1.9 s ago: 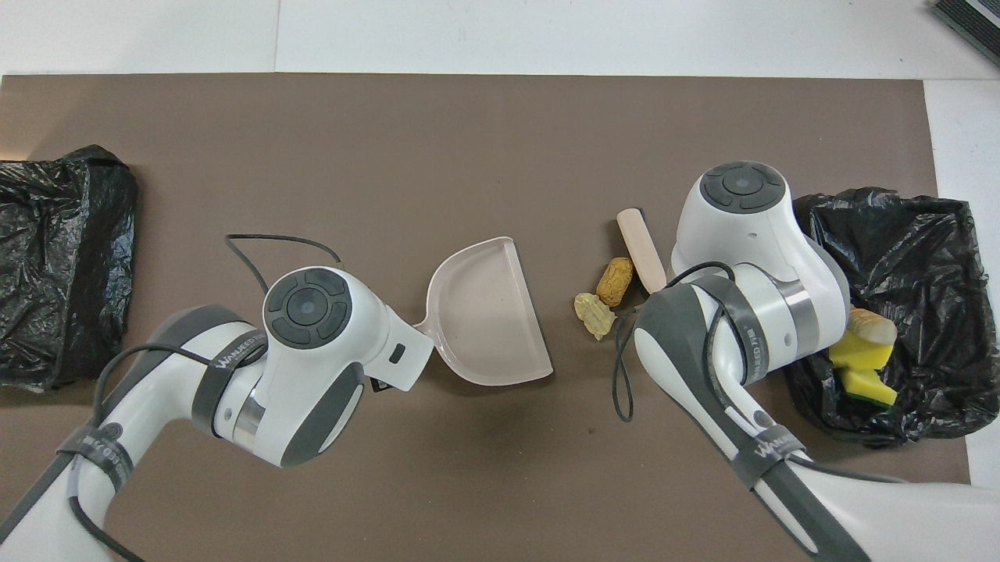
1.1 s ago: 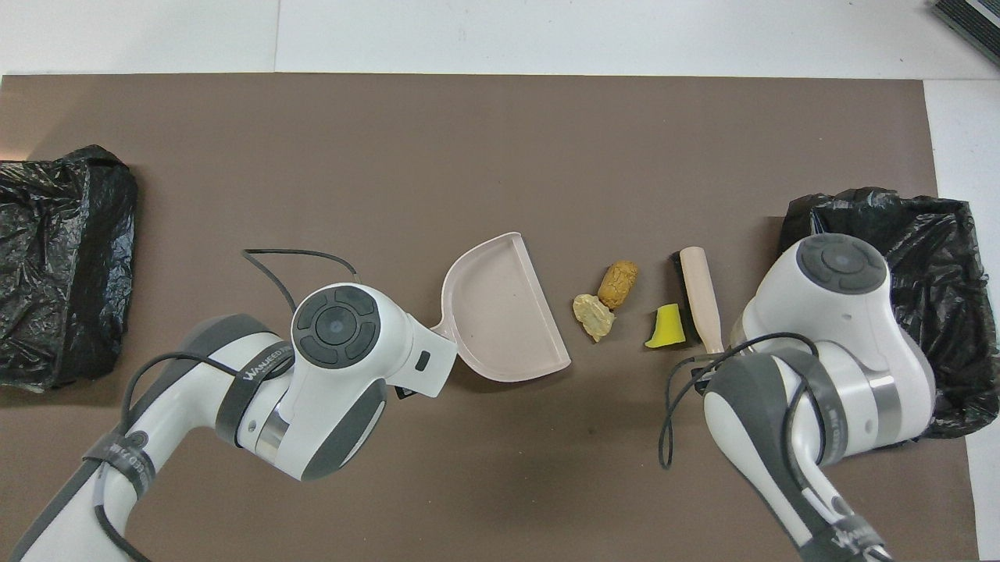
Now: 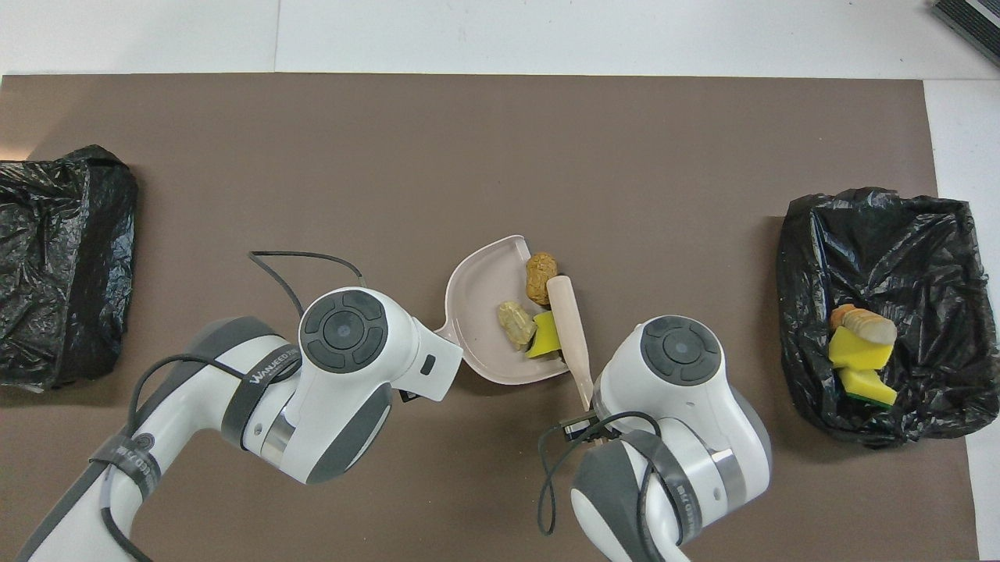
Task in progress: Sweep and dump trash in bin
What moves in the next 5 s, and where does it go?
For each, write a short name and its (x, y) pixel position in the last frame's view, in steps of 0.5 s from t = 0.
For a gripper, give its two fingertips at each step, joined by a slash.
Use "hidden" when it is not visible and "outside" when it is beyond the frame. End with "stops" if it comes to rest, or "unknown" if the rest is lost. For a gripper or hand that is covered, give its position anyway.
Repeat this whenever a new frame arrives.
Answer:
beige dustpan: (495, 314) (491, 308) (472, 284) (434, 262) (345, 236) (209, 232) (67, 260) (4, 270) (3, 283) hidden hidden
beige hand brush: (578, 362) (553, 368) (597, 366) (579, 415) (515, 477) (480, 500) (470, 500) (470, 493) (473, 479) stops
brown oval bread roll: (541, 276) (478, 281) (459, 260) (425, 237) (338, 210) (206, 204) (100, 228) hidden hidden (42, 248) (42, 248)
pale croissant piece: (516, 323) (469, 324) (451, 299) (416, 277) (328, 255) (194, 252) (84, 275) hidden hidden (25, 286) (30, 286)
yellow sponge piece: (545, 334) (498, 343) (484, 328) (447, 308) (361, 287) (224, 287) (75, 315) (3, 314) hidden (2, 334) (0, 340)
robot's left gripper: (410, 360)/(403, 340) (408, 351)/(401, 331) (385, 323)/(380, 303) (340, 294)/(336, 273) (241, 273)/(238, 252) (70, 265)/(69, 240) outside outside outside outside outside
robot's right gripper: (606, 431)/(591, 435) (579, 442)/(563, 448) (635, 441)/(617, 446) (615, 501)/(596, 505) (526, 560)/outside outside outside outside (491, 553)/(474, 554) (489, 549)/(466, 551) (500, 533)/(453, 535)

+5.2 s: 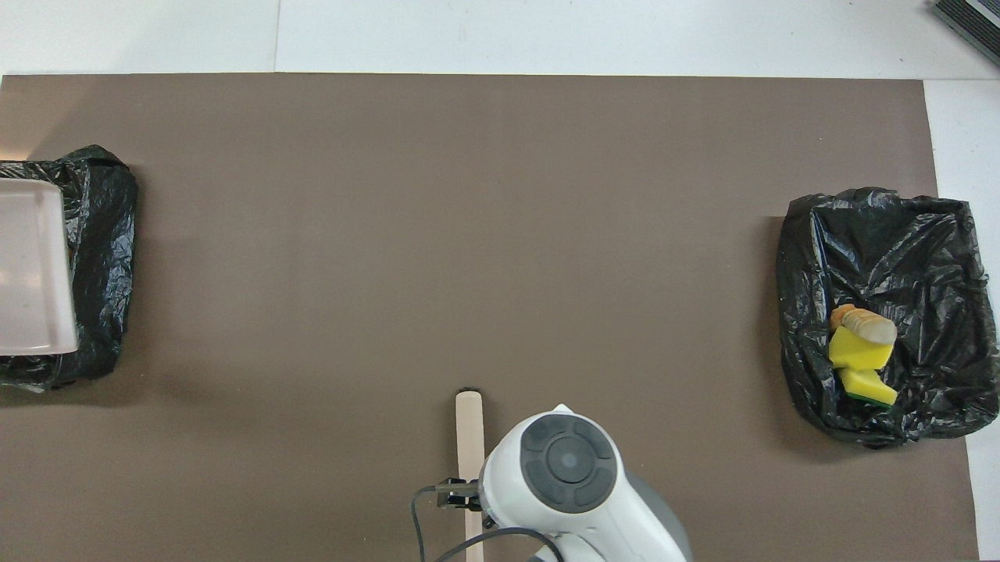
beige dustpan: (9, 269) (105, 232) (226, 200) (352, 176) (445, 193) (477, 211) stops
robot's left gripper: outside outside (166, 256)/(145, 242) (336, 241)/(315, 234) (459, 268)/(438, 265) (482, 297)/(451, 297) (427, 261)/(365, 264) (308, 211)/(240, 214) (194, 234)/(117, 230) (187, 237)/(110, 233) (156, 244)/(77, 244)
robot's right gripper: (531, 502)/(464, 500) (656, 466)/(582, 457) (760, 400)/(679, 385) (796, 362)/(713, 344) (817, 351)/(732, 333) (861, 327)/(775, 313) (912, 291)/(822, 285) (940, 270)/(847, 260) (937, 271)/(844, 263) stops

